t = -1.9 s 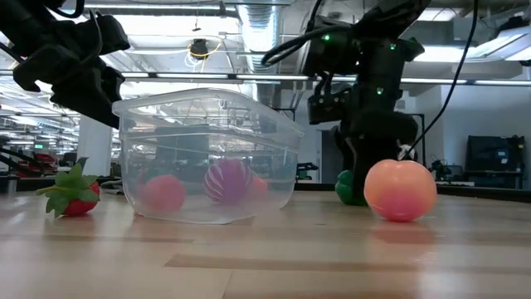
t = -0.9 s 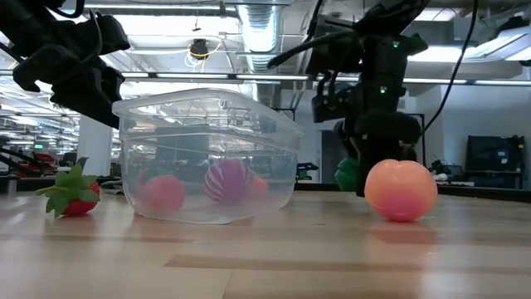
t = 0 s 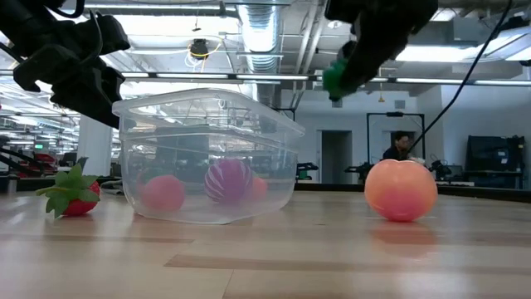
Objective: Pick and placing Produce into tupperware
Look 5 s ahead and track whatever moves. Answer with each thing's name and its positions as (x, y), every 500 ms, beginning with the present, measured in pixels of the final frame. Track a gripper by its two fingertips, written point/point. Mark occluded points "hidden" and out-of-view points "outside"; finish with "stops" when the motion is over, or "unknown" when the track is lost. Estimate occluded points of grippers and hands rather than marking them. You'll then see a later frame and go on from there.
green bell pepper: (342, 79) (309, 36) (276, 46) (241, 77) (237, 96) (239, 102) (232, 119) (200, 168) (199, 182) stops
robot's left gripper: (134, 126)/(126, 128) (135, 126)/(127, 127) (137, 124)/(129, 125) (136, 124)/(128, 126) (136, 125)/(128, 126) (136, 125)/(128, 126) (136, 125)/(128, 126) (136, 125)/(128, 126) (120, 130)/(104, 127) (103, 118)/(72, 108) (95, 174)/(55, 176)
robot's right gripper: (339, 87)/(331, 100) (301, 37)/(293, 58) (263, 45)/(258, 66) (219, 81)/(216, 99) (224, 100)/(222, 116) (228, 106)/(226, 121) (228, 103)/(226, 123) (236, 41)/(228, 71) (322, 28)/(306, 53) (367, 53)/(359, 59) (390, 75)/(386, 73)

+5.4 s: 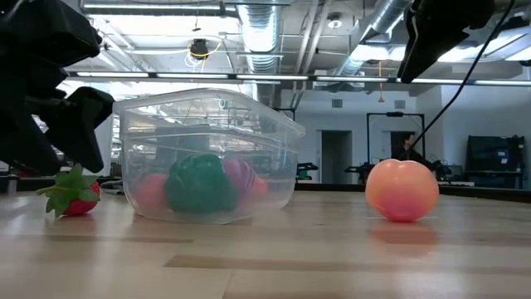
robot's left gripper: (100, 170)/(59, 172) (110, 160)/(54, 160) (113, 165)/(57, 162) (114, 168)/(56, 159) (110, 191)/(52, 190) (118, 193)/(65, 192) (116, 194)/(62, 193) (117, 194)/(62, 192) (119, 193)/(65, 191) (122, 191)/(70, 191) (129, 210)/(70, 218)

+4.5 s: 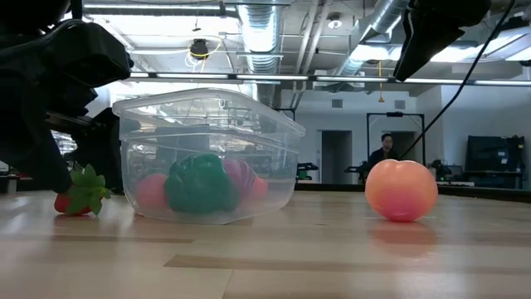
strawberry with green leaves: (80, 193) (81, 193) (82, 192) (84, 192) (82, 191) (78, 192) (79, 192) (76, 191) (70, 190) stops
robot's left gripper: (122, 191)/(70, 191) (129, 210)/(70, 218) (121, 214)/(62, 223) (113, 217)/(70, 225) (109, 188)/(76, 190) (108, 187)/(75, 188) (110, 185)/(70, 183) (108, 206)/(66, 209) (104, 209)/(68, 212) (96, 210)/(50, 217) (94, 202)/(48, 209)

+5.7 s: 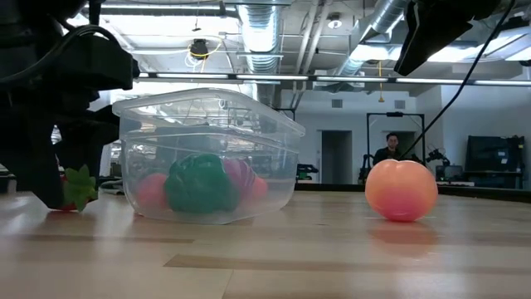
strawberry with green leaves: (73, 189) (85, 159) (111, 60) (170, 55) (217, 89) (232, 114) (259, 166) (270, 187) stops
robot's left gripper: (89, 202)/(60, 207) (97, 179)/(73, 184) (127, 72)/(109, 65) (190, 31)/(175, 24) (235, 97)/(224, 93) (239, 100)/(229, 95) (246, 97)/(225, 85) (206, 113)/(184, 108) (162, 113)/(141, 110) (153, 144)/(128, 148) (161, 150)/(133, 156)
robot's right gripper: (401, 75)/(397, 71) (401, 75)/(397, 71) (403, 80)/(399, 75) (404, 87)/(399, 80) (408, 84)/(401, 78) (408, 85)/(401, 78) (408, 84)/(401, 78) (407, 85)/(401, 78) (407, 84)/(401, 78) (406, 83)/(400, 78) (398, 88)/(395, 81)

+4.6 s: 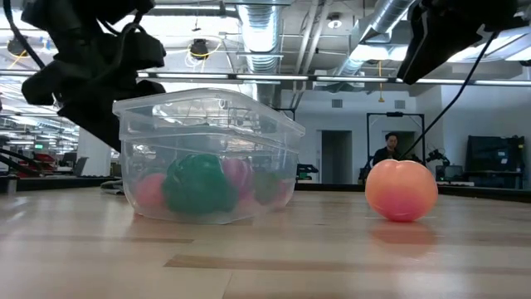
robot's left gripper: (155, 148)/(130, 154) (161, 150)/(132, 156) (169, 149)/(133, 159) (177, 184)/(137, 199) (181, 187)/(147, 198) (173, 189)/(151, 196) (170, 190)/(147, 196) (163, 174)/(141, 176) (170, 124)/(148, 121) (213, 66)/(190, 55) (235, 70)/(213, 60)
robot's right gripper: (405, 84)/(399, 78) (396, 89)/(394, 82) (394, 89)/(393, 82) (393, 88)/(392, 82) (393, 88)/(392, 82) (392, 88)/(391, 82) (392, 88)/(391, 82) (393, 88)/(391, 82) (394, 88)/(392, 82) (405, 81)/(398, 76) (411, 68)/(402, 64)

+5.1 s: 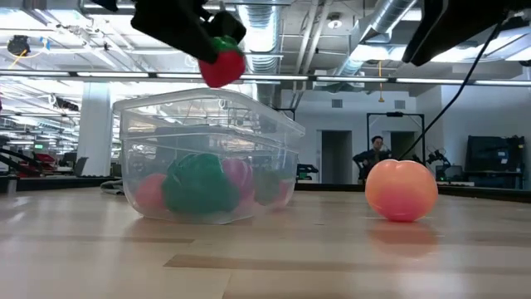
round red fruit with green cap: (222, 62) (225, 98) (226, 106) (233, 145) (241, 184) stops
orange-pink peach: (401, 190) (401, 190) (401, 190) (401, 190) (401, 190) (401, 190) (401, 190) (424, 191) (446, 191) (452, 191) (457, 190)
robot's left gripper: (239, 73)/(218, 63) (242, 104)/(222, 97) (242, 117)/(220, 110) (245, 114)/(216, 105) (193, 54)/(158, 26) (136, 43)/(98, 13) (114, 72)/(77, 49) (114, 70)/(77, 46) stops
robot's right gripper: (413, 65)/(403, 62) (416, 58)/(406, 56) (416, 59)/(406, 56) (416, 58)/(406, 56) (421, 52)/(411, 53) (390, 65)/(371, 88) (393, 143)/(372, 162) (400, 177)/(375, 190) (426, 204)/(400, 208) (455, 212)/(424, 212) (457, 203)/(429, 203)

